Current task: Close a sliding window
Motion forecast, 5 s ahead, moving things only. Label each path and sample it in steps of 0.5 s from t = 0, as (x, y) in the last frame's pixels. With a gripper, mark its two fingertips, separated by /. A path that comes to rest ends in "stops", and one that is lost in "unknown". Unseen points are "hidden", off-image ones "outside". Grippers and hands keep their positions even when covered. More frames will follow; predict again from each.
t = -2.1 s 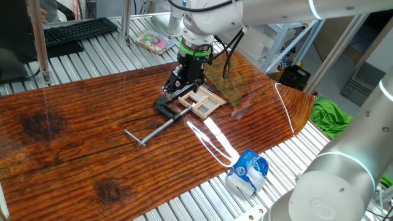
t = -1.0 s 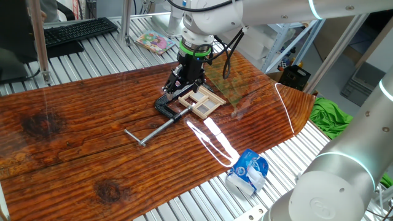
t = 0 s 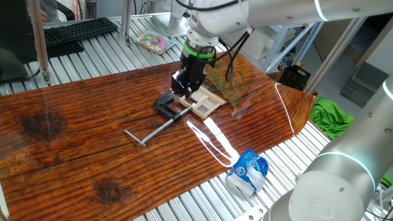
gripper: (176, 100)/(186, 98) (181, 100)/(181, 100) (181, 100)/(181, 100) (185, 100)/(185, 100) (187, 100)/(187, 100) (188, 98)/(188, 98) (188, 93)/(188, 93) (188, 92)/(188, 92) (189, 88)/(189, 88) stops

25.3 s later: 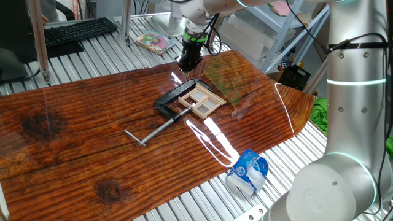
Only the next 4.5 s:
gripper: (185, 77)/(185, 77) (185, 77)/(185, 77) (194, 80)/(194, 80) (200, 85)/(200, 85) (201, 89)/(201, 89) (200, 92)/(200, 92) (199, 93)/(199, 93) (196, 93)/(196, 93) stops

